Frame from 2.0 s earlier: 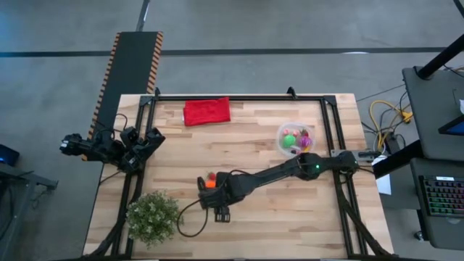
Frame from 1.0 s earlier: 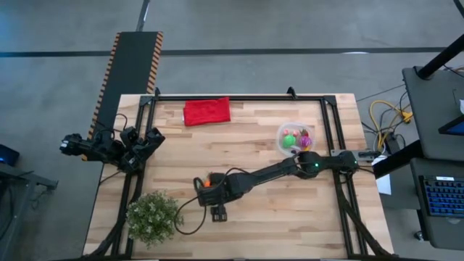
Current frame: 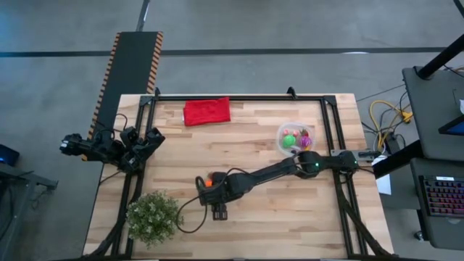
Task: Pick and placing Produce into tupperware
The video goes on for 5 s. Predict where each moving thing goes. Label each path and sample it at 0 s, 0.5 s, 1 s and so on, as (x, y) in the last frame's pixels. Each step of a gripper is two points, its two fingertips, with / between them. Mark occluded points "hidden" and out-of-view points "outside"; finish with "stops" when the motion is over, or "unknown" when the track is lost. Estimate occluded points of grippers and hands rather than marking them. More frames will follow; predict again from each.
orange toy carrot: (210, 186) (210, 186) (210, 186) (210, 186) (210, 186) (210, 186) (210, 186) (210, 186) (211, 189) (211, 194) (210, 202)
robot's right gripper: (213, 203)/(213, 193) (228, 195)/(232, 185) (259, 168)/(268, 161) (286, 143)/(296, 142) (293, 137)/(303, 137) (286, 132)/(297, 130) (262, 131)/(274, 127) (220, 166)/(229, 158) (213, 180)/(220, 172) (210, 179)/(216, 172) (211, 175)/(216, 170)

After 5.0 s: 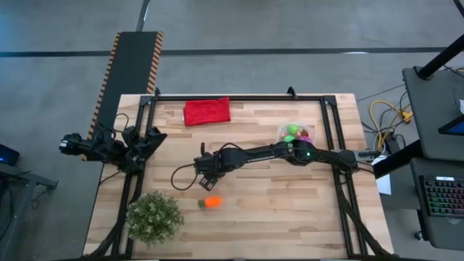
robot's right gripper: (211, 175)/(216, 170) (213, 175)/(217, 170) (213, 176)/(217, 172) (222, 167)/(226, 163) (247, 153)/(252, 149) (285, 145)/(291, 144) (293, 150)/(298, 149) (293, 149)/(300, 147) (268, 150)/(278, 146) (233, 203)/(235, 191) (216, 215)/(216, 202)

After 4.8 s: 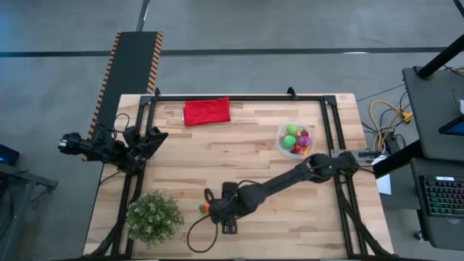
robot's right gripper: (223, 215)/(223, 202) (212, 215)/(211, 202) (210, 210)/(210, 198) (208, 212)/(208, 199) (208, 210)/(209, 200) (205, 204)/(206, 197) (231, 179)/(235, 173) (274, 158)/(281, 155) (298, 145)/(304, 144) (294, 147)/(302, 146) (290, 134)/(301, 132)

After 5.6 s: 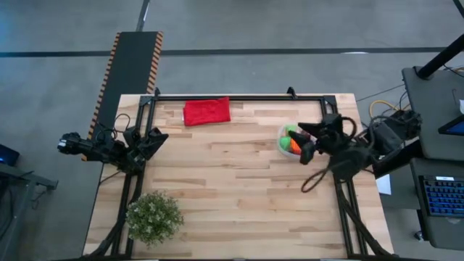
robot's right gripper: (289, 130)/(298, 123) (272, 147)/(279, 139) (277, 133)/(278, 123) (306, 129)/(306, 120) (304, 138)/(304, 128) (297, 139)/(300, 131) (294, 145)/(297, 137) stops

